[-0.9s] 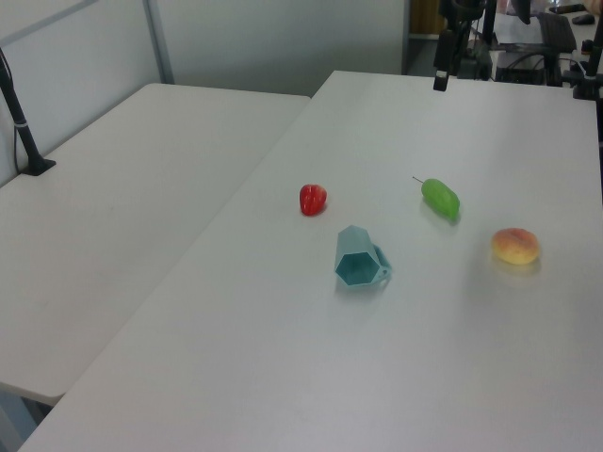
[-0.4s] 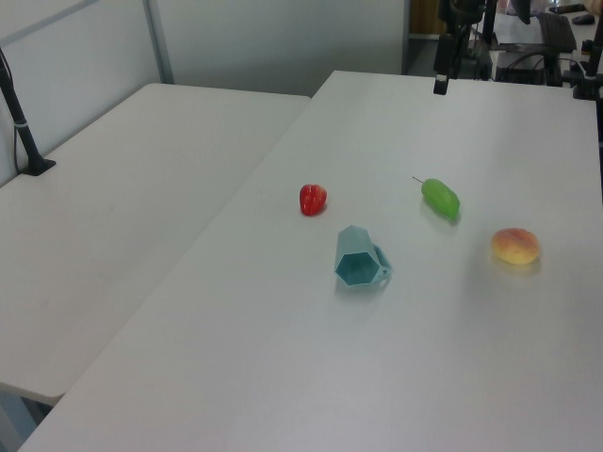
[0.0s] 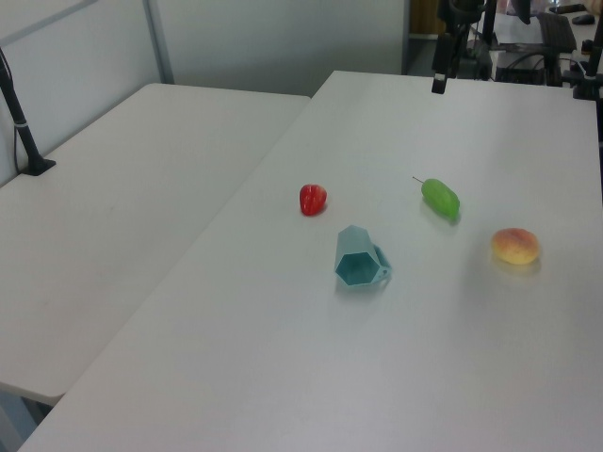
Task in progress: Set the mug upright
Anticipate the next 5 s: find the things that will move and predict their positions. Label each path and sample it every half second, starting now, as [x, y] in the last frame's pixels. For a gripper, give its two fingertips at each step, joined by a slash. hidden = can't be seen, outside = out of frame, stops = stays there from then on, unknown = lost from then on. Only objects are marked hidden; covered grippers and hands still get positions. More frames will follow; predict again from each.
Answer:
teal hexagonal mug: [360, 257] [360, 257] [360, 257] [360, 257] [360, 257] [360, 257] [360, 257] [358, 256] [352, 250] [350, 214] [374, 190]
gripper: [449, 78]/[438, 93] [426, 91]/[418, 111] [405, 122]/[402, 153] [384, 160]/[377, 200] [367, 195]/[359, 238] [363, 230]/[354, 274] [362, 234]/[353, 278] [357, 232]/[351, 257] [350, 233]/[349, 237] [353, 205]/[351, 208] [374, 183]/[373, 185]

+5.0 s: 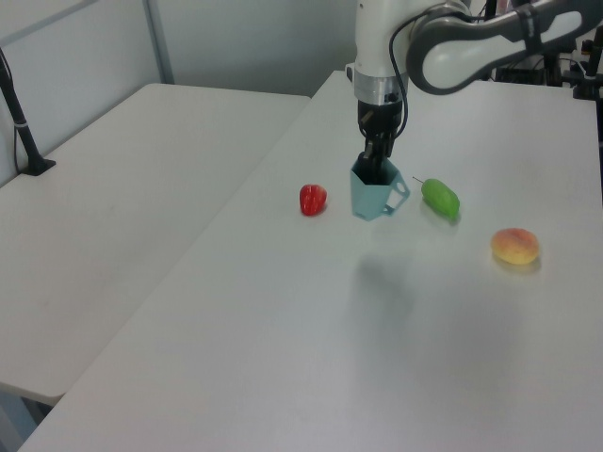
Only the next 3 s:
teal hexagonal mug: [376, 188] [389, 222] [393, 235] [392, 241] stops
gripper: [377, 183]/[375, 185] [390, 214]/[389, 216] [392, 231]/[391, 233] [389, 223]/[387, 240] [384, 184]/[378, 206] [424, 120]/[409, 140] [476, 60]/[458, 77]

